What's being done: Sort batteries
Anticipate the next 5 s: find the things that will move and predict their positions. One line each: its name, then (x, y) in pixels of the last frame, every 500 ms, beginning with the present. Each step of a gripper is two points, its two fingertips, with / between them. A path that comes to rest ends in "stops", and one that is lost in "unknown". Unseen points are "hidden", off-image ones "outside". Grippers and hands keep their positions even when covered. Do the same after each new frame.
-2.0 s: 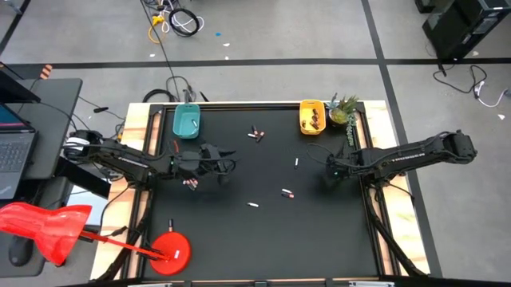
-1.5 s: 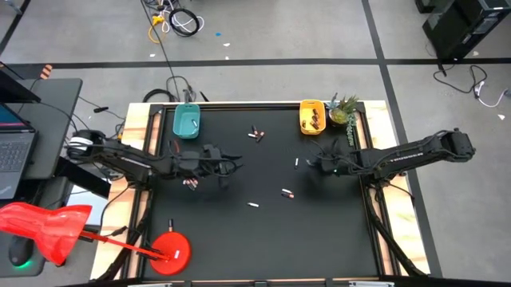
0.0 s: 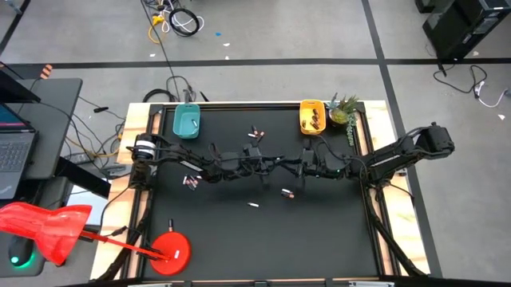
white battery: (279, 159) hidden hidden hidden hidden hidden hidden hidden (192, 131) stops
black and copper battery: (287, 195) (287, 195) (287, 195) (287, 195) (287, 195) (287, 195) (287, 196) (286, 196) (283, 195) (278, 187) (286, 159)
left gripper: (283, 156)/(282, 160) (243, 139)/(244, 142) (204, 126)/(206, 129) (192, 125)/(196, 128) (190, 124)/(196, 129) (194, 124)/(200, 130) (199, 123)/(204, 130) (203, 122)/(209, 130) (218, 136)/(223, 144) (230, 143)/(233, 151) (230, 141)/(234, 149)
right gripper: (279, 159)/(278, 163) (280, 160)/(279, 168) (281, 164)/(279, 173) (281, 166)/(280, 174) (281, 166)/(280, 174) (289, 180)/(287, 188) (291, 189)/(288, 197) (287, 191)/(284, 197) (286, 192)/(284, 197) (282, 186)/(280, 190) (290, 158)/(287, 162)

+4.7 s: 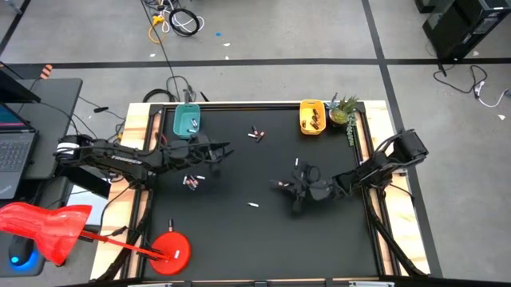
black and copper battery: (276, 183) (293, 143) (307, 119) (309, 114) stops
white battery: (287, 184) (287, 184) (287, 184) (287, 184) (287, 184) (287, 184) (285, 182) (278, 176) (271, 165) stops
left gripper: (231, 143)/(235, 151) (230, 140)/(234, 147) (228, 139)/(233, 147) (228, 139)/(233, 147) (228, 139)/(233, 147) (229, 139)/(233, 147) (230, 140)/(234, 148) (240, 146)/(243, 154) (264, 156)/(265, 165) (271, 161)/(275, 172) (273, 162)/(278, 172)
right gripper: (279, 182)/(278, 186) (296, 143)/(294, 147) (311, 120)/(307, 123) (315, 116)/(307, 122) (291, 166)/(293, 175) (284, 179)/(285, 188) (282, 181)/(282, 185) (276, 175)/(276, 179) (271, 164)/(271, 167) stops

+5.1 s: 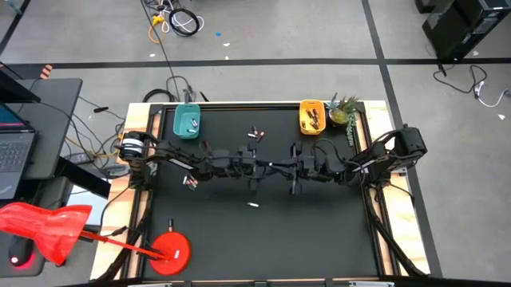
white battery: (270, 164) (270, 163) (270, 160) hidden hidden hidden hidden hidden (194, 128) stops
left gripper: (273, 162)/(278, 171) (273, 161)/(274, 167) (271, 158)/(271, 162) (244, 143)/(245, 146) (206, 124)/(209, 127) (199, 123)/(204, 127) (192, 122)/(199, 127) (195, 129)/(201, 136) (206, 167)/(206, 175) (199, 197)/(193, 203) (188, 210)/(180, 215)
right gripper: (270, 163)/(270, 166) (270, 162)/(269, 166) (272, 156)/(271, 164) (279, 157)/(277, 166) (285, 162)/(284, 171) (285, 165)/(285, 173) (285, 167)/(285, 175) (285, 168)/(285, 175) (286, 165)/(284, 173) (287, 155)/(285, 164) (284, 148)/(283, 157)

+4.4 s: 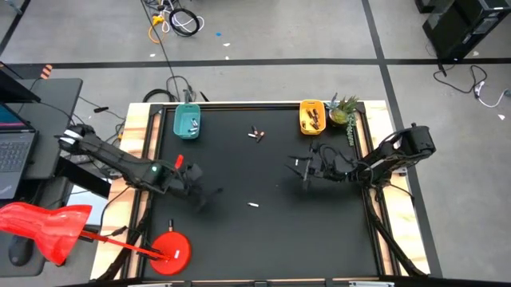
black and copper battery: (171, 226) (171, 226) (171, 226) hidden hidden hidden hidden hidden hidden hidden (230, 178)
left gripper: (201, 194)/(196, 200) (190, 208)/(183, 213) (179, 222)/(170, 226) (177, 225)/(168, 229) (176, 228)/(166, 231) (175, 227)/(167, 230) (174, 227)/(168, 229) (174, 226)/(169, 228) (177, 226)/(172, 228) (190, 218)/(186, 220) (225, 183)/(223, 187)
right gripper: (287, 156)/(285, 165) (285, 149)/(283, 158) (282, 142)/(281, 151) (282, 143)/(281, 152) (282, 143)/(281, 152) (282, 143)/(281, 152) (282, 143)/(281, 152) (282, 143)/(281, 152) (282, 143)/(281, 152) (280, 144)/(279, 153) (279, 149)/(277, 158)

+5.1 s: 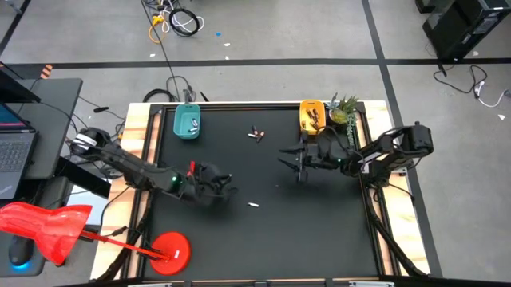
black and copper battery: (230, 178) (249, 166) (266, 157) (277, 160) (275, 160) hidden hidden hidden hidden (309, 124) (309, 124)
left gripper: (232, 176)/(230, 180) (250, 164)/(249, 168) (267, 155)/(268, 159) (278, 158)/(278, 162) (276, 157)/(276, 163) (272, 155)/(273, 164) (268, 154)/(270, 166) (265, 153)/(267, 167) (263, 159)/(266, 171) (260, 164)/(264, 174) (259, 166)/(263, 176)
right gripper: (279, 150)/(277, 159) (276, 153)/(274, 161) (275, 155)/(272, 163) (275, 156)/(272, 163) (277, 156)/(275, 160) (289, 143)/(287, 147) (300, 131)/(298, 134) (309, 123)/(306, 127) (304, 138)/(300, 143) (299, 153)/(295, 159) (297, 166)/(294, 170)

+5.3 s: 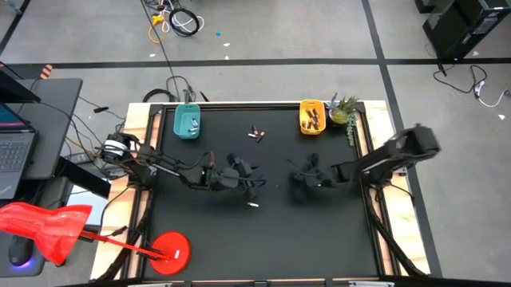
white battery: hidden (309, 179) (308, 177) (304, 177) (297, 177) (287, 176) (282, 175) (282, 176) (267, 165) (228, 137) hidden
left gripper: (259, 167)/(263, 176) (259, 167)/(263, 178) (260, 167)/(263, 177) (260, 167)/(263, 177) (264, 169)/(268, 179) (275, 174)/(279, 183) (283, 175)/(289, 185) (283, 175)/(286, 181) (268, 164)/(269, 168) (229, 136)/(231, 139) (200, 123)/(202, 126)
right gripper: (297, 174)/(296, 177) (308, 177)/(308, 180) (308, 175)/(308, 178) (303, 175)/(303, 179) (296, 176)/(296, 179) (287, 175)/(287, 178) (282, 174)/(282, 177) (282, 174)/(282, 177) (283, 173)/(283, 178) (287, 171)/(287, 177) (290, 169)/(289, 176)

